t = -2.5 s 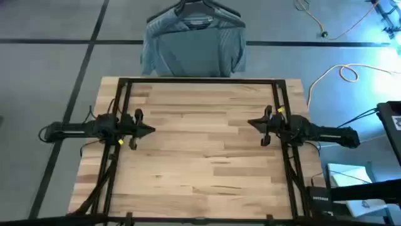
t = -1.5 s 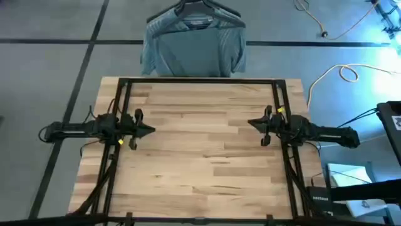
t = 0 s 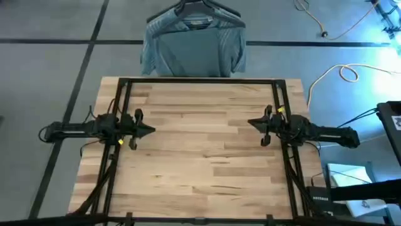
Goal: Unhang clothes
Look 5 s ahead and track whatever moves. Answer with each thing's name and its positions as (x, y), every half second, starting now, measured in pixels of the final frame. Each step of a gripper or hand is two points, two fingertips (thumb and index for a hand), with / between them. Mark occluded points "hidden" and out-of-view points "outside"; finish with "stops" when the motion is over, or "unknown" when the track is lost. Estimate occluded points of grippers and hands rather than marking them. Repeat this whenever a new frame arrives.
dark gray hanger: (198, 19) (198, 19) (198, 19) (198, 19) (198, 19) (198, 19) (198, 19) (200, 19) (199, 16) (197, 13) (195, 10)
left gripper: (155, 129)/(155, 131) (152, 119)/(152, 121) (141, 102)/(142, 103) (144, 81)/(147, 83) (158, 58)/(162, 61) (163, 25)/(173, 33) (171, 16)/(178, 25) (173, 17)/(177, 24) (174, 19)/(177, 25) (174, 21)/(176, 26) (172, 23)/(173, 27)
right gripper: (247, 121)/(247, 122) (247, 119)/(247, 121) (245, 119)/(245, 121) (246, 116)/(246, 118) (251, 109)/(250, 111) (262, 96)/(259, 98) (275, 83)/(269, 90) (275, 83)/(267, 91) stops
human hand: outside outside outside outside outside (144, 204)/(125, 197) (155, 196)/(130, 176) (150, 194)/(132, 171) (145, 195)/(130, 172) (140, 197)/(127, 176) (137, 199)/(125, 179)

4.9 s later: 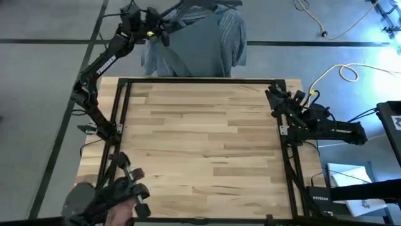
teal cloth garment: (194, 50) (184, 50) (188, 55) (188, 84) (182, 104) (181, 108) (185, 105) stops
dark gray hanger: (196, 9) (190, 11) (195, 16) (183, 27) (180, 47) (183, 56) (186, 54) (187, 55) (187, 57) (187, 58) (187, 60)
left gripper: (174, 23)/(175, 26) (165, 24)/(166, 28) (168, 31)/(169, 34) (141, 44)/(141, 48) (136, 59)/(136, 62) (143, 64)/(143, 67) (148, 62)/(148, 65) (149, 63)/(149, 66) (150, 64)/(150, 67) (151, 65)/(151, 68) (152, 67)/(152, 70)
right gripper: (273, 83)/(265, 90) (276, 82)/(268, 88) (269, 80)/(259, 87) (257, 75)/(249, 85) (230, 87)/(226, 100) (218, 93)/(214, 108) (220, 88)/(216, 103) (222, 91)/(217, 106) (216, 89)/(212, 104) (210, 93)/(207, 106) (208, 92)/(207, 97)

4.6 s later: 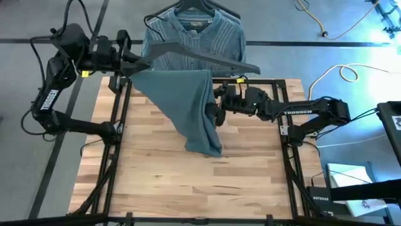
teal cloth garment: (186, 105) (187, 105) (191, 105) (197, 106) (204, 107) (207, 124) (209, 128) (211, 132) (214, 139) (214, 144) (215, 135)
dark gray hanger: (187, 58) (187, 61) (188, 70) (189, 71) (190, 72) (192, 67) (201, 68) (209, 70) (213, 81) (215, 84) (214, 84)
left gripper: (151, 65)/(151, 68) (152, 67)/(152, 70) (153, 75)/(153, 78) (154, 76)/(154, 78) (155, 75)/(155, 78) (156, 70)/(156, 73) (173, 69)/(173, 72) (188, 70)/(188, 72) (200, 77)/(198, 80) (204, 81)/(202, 83) (203, 80)/(202, 83)
right gripper: (209, 94)/(206, 107) (207, 92)/(207, 95) (212, 85)/(211, 89) (217, 95)/(217, 98) (224, 118)/(225, 121) (224, 146)/(226, 148) (226, 149)/(227, 151) (226, 150)/(227, 155) (223, 137)/(220, 158) (215, 130)/(216, 158) (220, 117)/(221, 134)

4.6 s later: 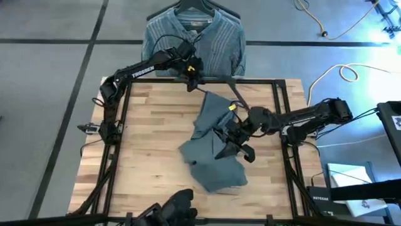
teal cloth garment: (214, 144) (216, 132) (218, 122) (223, 123) (228, 123) (235, 132) stops
dark gray hanger: (215, 85) (214, 84) (214, 83) (214, 83) (214, 83) (214, 83) (213, 90) (212, 102) (211, 109) stops
left gripper: (204, 82)/(203, 84) (203, 80)/(201, 82) (201, 78)/(200, 81) (201, 78)/(200, 81) (201, 78)/(200, 81) (202, 78)/(200, 81) (203, 81)/(196, 87) (205, 86)/(194, 96) (207, 88)/(195, 99) (200, 60)/(192, 73) (188, 35)/(185, 49)
right gripper: (214, 129)/(215, 158) (222, 114)/(223, 128) (228, 101)/(228, 104) (227, 98)/(227, 100) (226, 95)/(226, 97) (235, 132)/(235, 134) (235, 140)/(236, 142) (234, 141)/(235, 143) (244, 130)/(241, 137) (251, 123)/(245, 133) (249, 118)/(242, 128)
human hand: outside outside outside outside outside outside outside outside outside (157, 207)/(149, 201) (152, 201)/(142, 192)

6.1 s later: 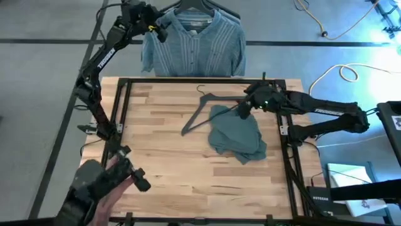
blue striped shirt: (194, 46) (197, 46) (197, 45) (195, 44) (192, 43) (185, 53) (184, 54) (190, 60) (205, 68) (212, 80) (212, 98)
dark gray hanger: (194, 14) (196, 14) (197, 14) (195, 11) (192, 11) (188, 26) (190, 29) (195, 35) (207, 43) (217, 64) (219, 92)
left gripper: (166, 13)/(172, 23) (170, 19)/(173, 26) (174, 26)/(174, 29) (173, 25)/(173, 28) (169, 24)/(170, 27) (162, 38)/(162, 40) (163, 38)/(163, 41) (167, 43)/(167, 46) (178, 53)/(178, 55) (186, 72)/(186, 75) (187, 98)/(187, 100)
right gripper: (239, 99)/(236, 107) (233, 100)/(231, 106) (233, 102)/(231, 108) (233, 103)/(231, 108) (233, 103)/(230, 108) (231, 102)/(227, 107) (228, 89)/(221, 99) (227, 77)/(216, 88) (236, 40)/(224, 58) (228, 43)/(220, 62) (220, 72)/(217, 90)
human hand: (133, 179)/(115, 158) (135, 183)/(119, 161) (135, 187)/(121, 164) (129, 190)/(117, 169) (122, 195)/(110, 176) outside outside outside outside outside outside

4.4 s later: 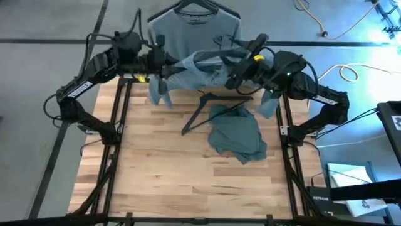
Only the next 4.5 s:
blue striped shirt: (212, 77) (212, 94) (212, 113) (213, 115) (214, 116) (216, 116) (218, 115) (221, 113) stops
dark gray hanger: (217, 59) (218, 83) (222, 126) (223, 132) (225, 133) (231, 125) (236, 118) (242, 113) stops
left gripper: (187, 68)/(187, 70) (185, 90)/(185, 93) (192, 127)/(192, 130) (195, 137)/(194, 140) (193, 139)/(192, 142) (184, 127)/(183, 132) (180, 119)/(179, 126) (181, 116)/(182, 125) (181, 115)/(182, 122) (182, 114)/(182, 119)
right gripper: (230, 39)/(221, 57) (222, 62)/(217, 81) (215, 113)/(214, 127) (219, 120)/(216, 132) (225, 121)/(221, 132) (234, 114)/(229, 123) (239, 109)/(236, 116) (241, 107)/(239, 112) stops

